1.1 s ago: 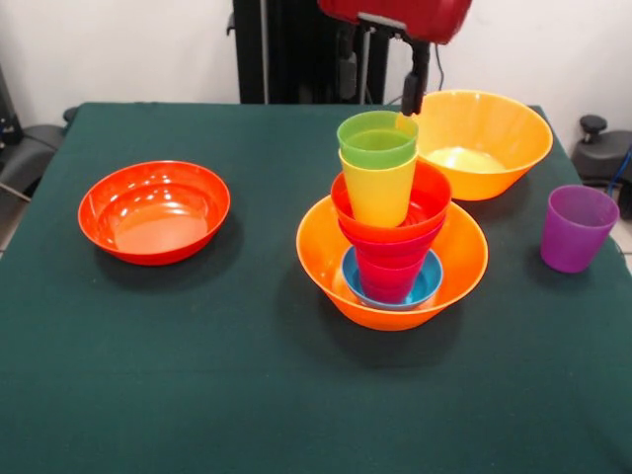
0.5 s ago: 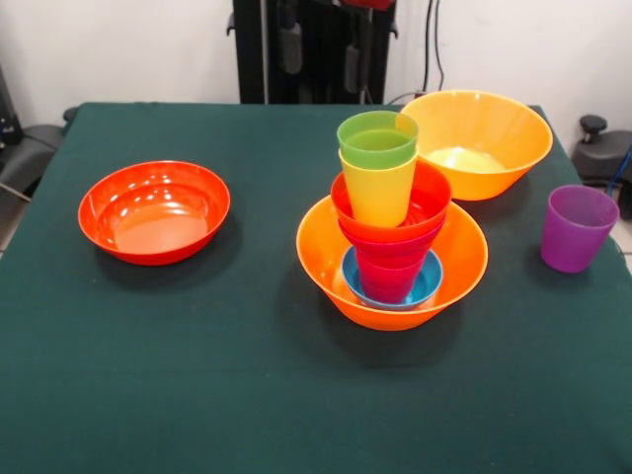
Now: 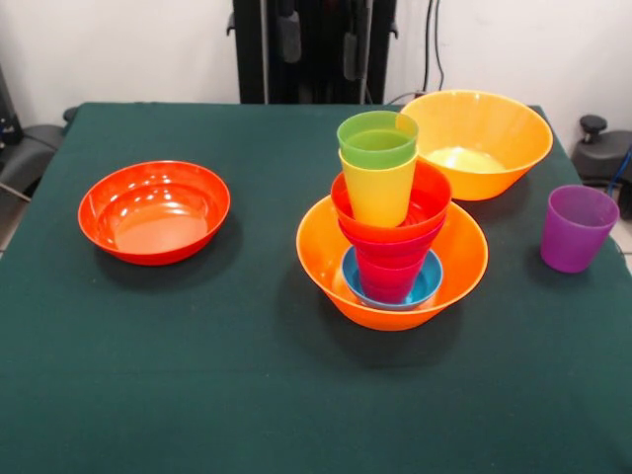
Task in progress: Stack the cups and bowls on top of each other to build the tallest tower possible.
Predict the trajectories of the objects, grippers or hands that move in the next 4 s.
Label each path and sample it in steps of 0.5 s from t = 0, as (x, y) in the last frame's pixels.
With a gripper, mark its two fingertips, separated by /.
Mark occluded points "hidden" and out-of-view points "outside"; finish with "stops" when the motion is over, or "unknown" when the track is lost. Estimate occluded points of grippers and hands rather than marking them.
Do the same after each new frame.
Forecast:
gripper: (342, 76)/(296, 62) (404, 102)/(356, 90) (498, 121)/(450, 109) (580, 112)/(530, 98) (547, 169)/(503, 152) (498, 222)/(463, 203) (517, 236)/(482, 216) (544, 237)/(509, 219) (547, 237)/(510, 219)

